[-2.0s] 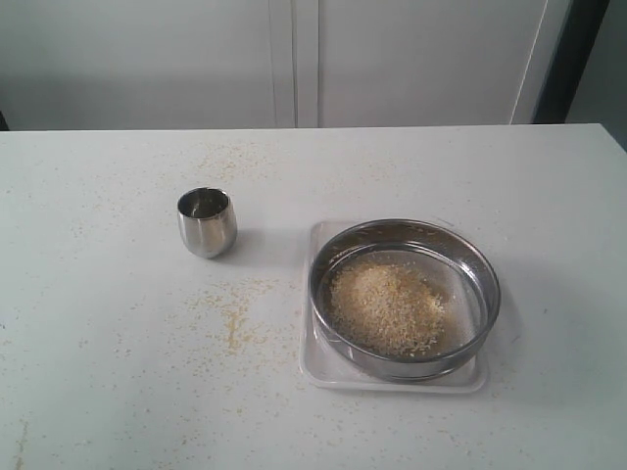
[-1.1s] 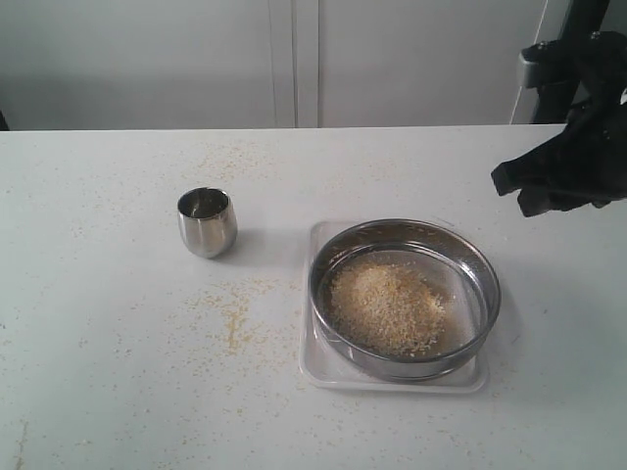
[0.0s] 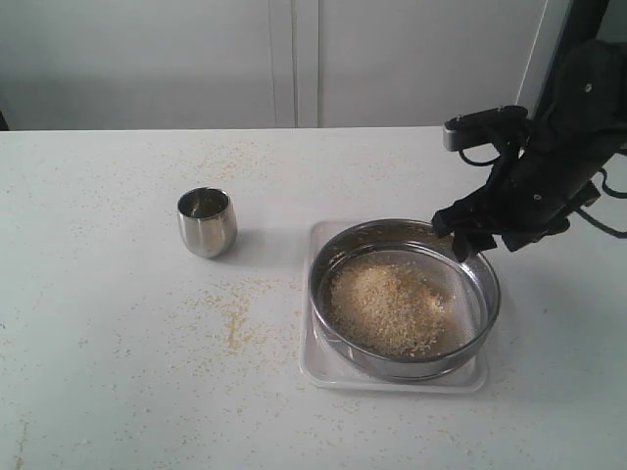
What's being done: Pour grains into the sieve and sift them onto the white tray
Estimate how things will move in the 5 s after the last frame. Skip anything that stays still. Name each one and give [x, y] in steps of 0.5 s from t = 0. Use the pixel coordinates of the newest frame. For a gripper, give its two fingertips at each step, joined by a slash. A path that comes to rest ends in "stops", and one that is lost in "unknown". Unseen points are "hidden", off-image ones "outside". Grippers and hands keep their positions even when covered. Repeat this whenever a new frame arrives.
round metal sieve: [405, 300] [405, 300] [405, 300] [397, 305] [403, 313] [394, 293] [402, 280] [397, 292] [396, 273] [392, 263] [386, 254]
white rectangular tray: [392, 308] [392, 308] [392, 308] [385, 313] [387, 325] stops
robot's right gripper: [459, 256]/[507, 245] [451, 280]/[496, 270] [456, 291]/[486, 285] [465, 288]/[473, 287] [470, 288]/[474, 287] [463, 276]/[467, 275] [465, 265]/[468, 264] [466, 264]/[470, 263] [455, 263]/[458, 262] [452, 247]/[455, 246] [441, 252]/[444, 252]

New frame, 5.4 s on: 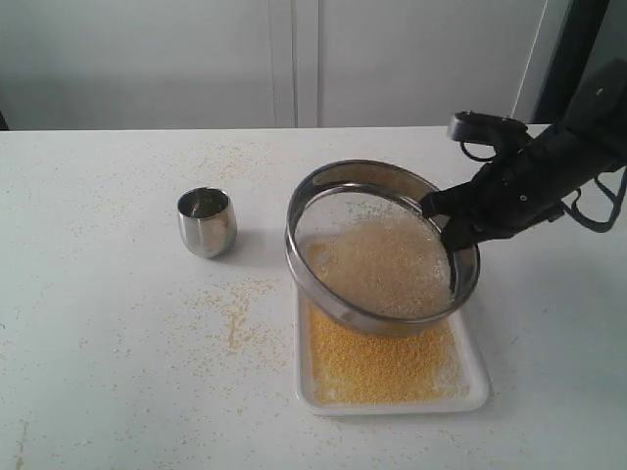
round metal sieve: [382, 248] [387, 253] [396, 281] [401, 278] [416, 263] [397, 282] [389, 300] [395, 275] [390, 264] [382, 272] [381, 266]
robot's right gripper: [444, 247]/[447, 247] [451, 252]/[454, 252] [462, 255]/[466, 255] [468, 248]/[472, 247] [489, 248]/[492, 248] [489, 253]/[493, 253] [468, 250]/[472, 249] [469, 253]/[473, 252] [447, 250]/[450, 249] [458, 254]/[462, 254] [435, 271]/[439, 270]

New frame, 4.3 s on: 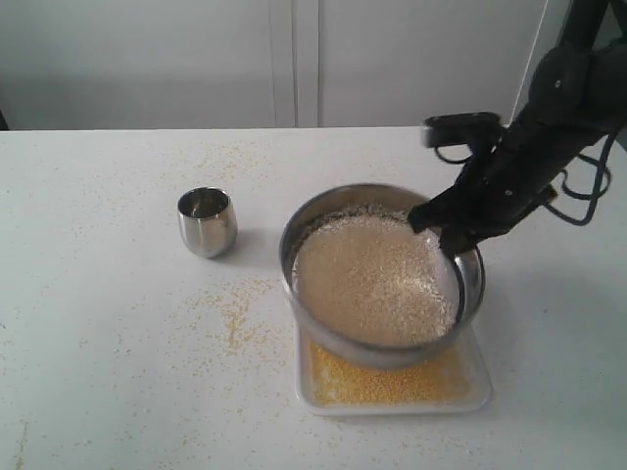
round metal sieve: [382, 275] [381, 268] [383, 288] [388, 300] [387, 273] [382, 292] [381, 299] [394, 267] [388, 266] [385, 262] [400, 251]
robot's right gripper: [446, 255]/[449, 254] [448, 256]/[451, 256] [441, 275]/[445, 274] [452, 259]/[455, 258] [445, 272]/[448, 272] [437, 256]/[440, 255] [475, 254]/[479, 253] [456, 260]/[460, 259] [453, 242]/[456, 242] [456, 259]/[460, 259] [443, 270]/[446, 270]

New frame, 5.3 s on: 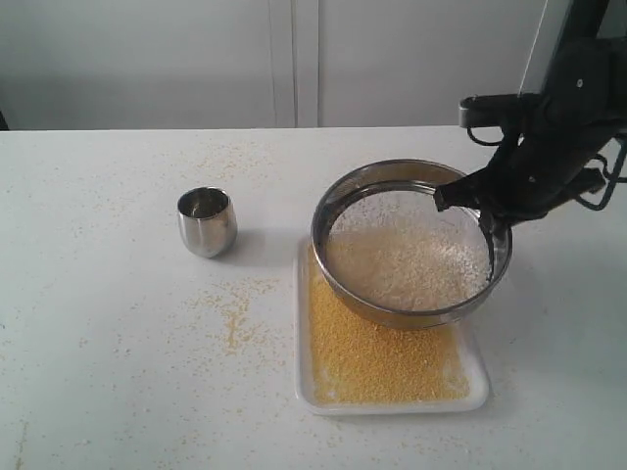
round metal sieve: [411, 244] [404, 236] [396, 229] [398, 245] [406, 287] [396, 280] [387, 249] [387, 268] [379, 269] [387, 292] [386, 244]
robot's right gripper: [477, 233]/[480, 232] [456, 174]/[459, 173] [462, 228]/[465, 227] [457, 236]/[460, 235] [447, 236]/[450, 235] [459, 245]/[462, 244] [465, 254]/[469, 253] [453, 250]/[456, 249] [442, 242]/[445, 240] [464, 244]/[468, 244] [439, 246]/[442, 244]

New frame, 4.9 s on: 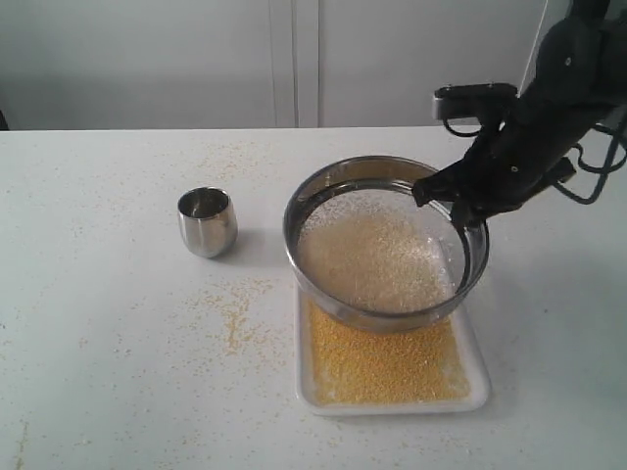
round metal sieve: [386, 244] [387, 245] [368, 254] [269, 290] [171, 326] [136, 343] [156, 348] [160, 356] stops
robot's right gripper: [450, 227]/[453, 227] [459, 238]/[462, 238] [425, 238]/[429, 237] [305, 238]/[308, 236] [239, 233]/[243, 231] [226, 279]/[229, 277] [233, 287]/[236, 285] [235, 297]/[238, 295] [218, 298]/[247, 280] [224, 244]/[228, 242] [292, 232]/[292, 231]

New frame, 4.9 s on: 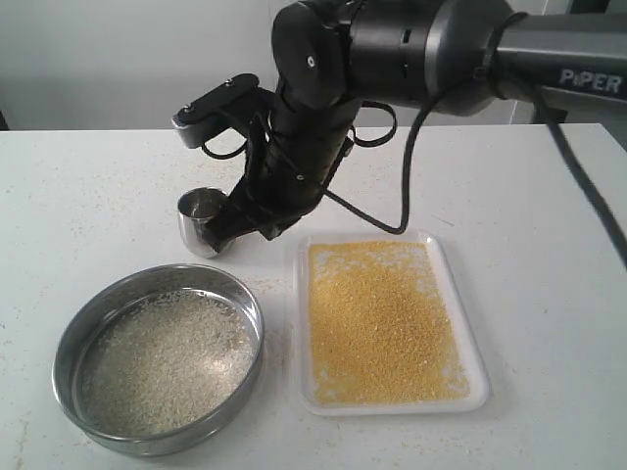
robot's right gripper: [267, 230]/[267, 230] [428, 222]/[428, 222] [551, 218]/[551, 218] [612, 183]/[612, 183] outside outside outside outside outside outside outside

